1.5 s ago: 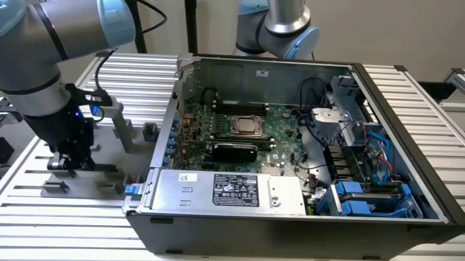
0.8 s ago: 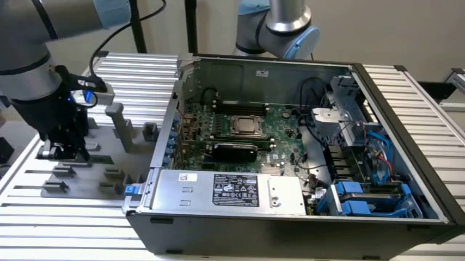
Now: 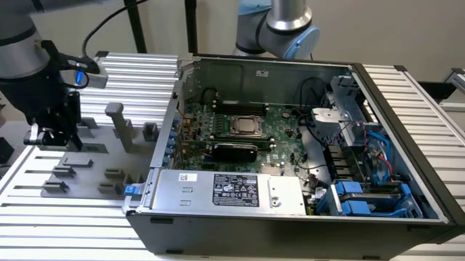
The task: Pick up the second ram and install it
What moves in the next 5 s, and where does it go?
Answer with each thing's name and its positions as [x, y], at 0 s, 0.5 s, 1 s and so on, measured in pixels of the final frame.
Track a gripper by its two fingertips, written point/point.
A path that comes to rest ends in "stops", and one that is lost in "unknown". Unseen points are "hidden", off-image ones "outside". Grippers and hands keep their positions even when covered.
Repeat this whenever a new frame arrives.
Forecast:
green RAM stick: [71, 147] [70, 139] [69, 131] [72, 122] [80, 112] [87, 102] [95, 91] [107, 87] [121, 84] [135, 83] [151, 82]
gripper: [76, 149]/[76, 149] [73, 141]/[73, 141] [72, 133]/[72, 133] [78, 124]/[78, 124] [86, 114]/[86, 114] [94, 104]/[94, 104] [101, 93]/[101, 93] [114, 88]/[114, 88] [127, 86]/[127, 86] [142, 84]/[142, 84] [157, 84]/[157, 84]

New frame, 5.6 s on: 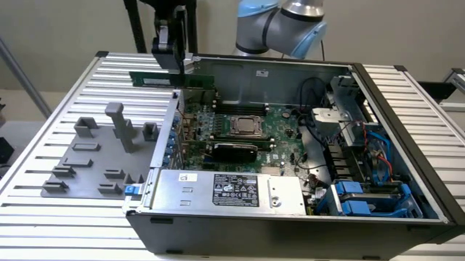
green RAM stick: [172, 80] [185, 80] [198, 79] [213, 79] [225, 79] [234, 79] [237, 81] [240, 82] [244, 83] stops
gripper: [174, 83]/[174, 83] [189, 82]/[189, 82] [204, 81]/[204, 81] [217, 81]/[217, 81] [230, 81]/[230, 81] [241, 81]/[241, 81] [249, 81]/[249, 81] [249, 81]/[249, 81] stops

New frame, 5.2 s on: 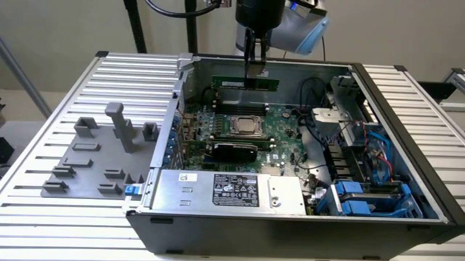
green RAM stick: [246, 83] [246, 84] [246, 86] [247, 90] [249, 94] [249, 100] [249, 105] [248, 108] [247, 111] [246, 114] [246, 117]
gripper: [249, 85]/[249, 85] [249, 85]/[249, 85] [249, 87]/[249, 87] [249, 90]/[249, 90] [252, 95]/[252, 95] [253, 102]/[253, 102] [252, 107]/[252, 107] [252, 110]/[252, 110] [251, 113]/[251, 113] [250, 116]/[250, 116] [249, 118]/[249, 118]

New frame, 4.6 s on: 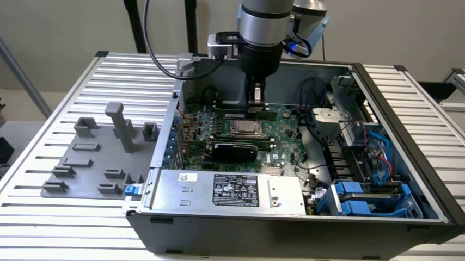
green RAM stick: [246, 115] [246, 117] [245, 120] [245, 122] [244, 125] [244, 127] [244, 130] [243, 132] stops
gripper: [250, 116]/[250, 116] [249, 119]/[249, 119] [249, 121]/[249, 121] [248, 124]/[248, 124] [248, 127]/[248, 127] [247, 129]/[247, 129] [247, 131]/[247, 131] stops

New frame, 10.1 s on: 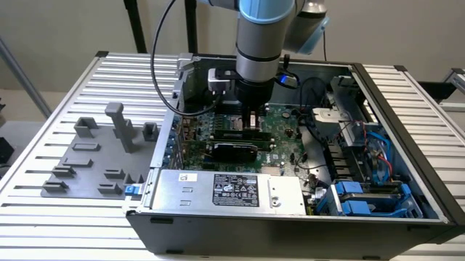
gripper: [246, 136]/[246, 136] [246, 136]/[246, 136] [246, 137]/[246, 137] [246, 137]/[246, 137] [246, 137]/[246, 137] [246, 137]/[246, 137] [245, 124]/[247, 145] [245, 119]/[248, 146] [245, 116]/[248, 143] [245, 131]/[245, 131] [245, 131]/[245, 131]

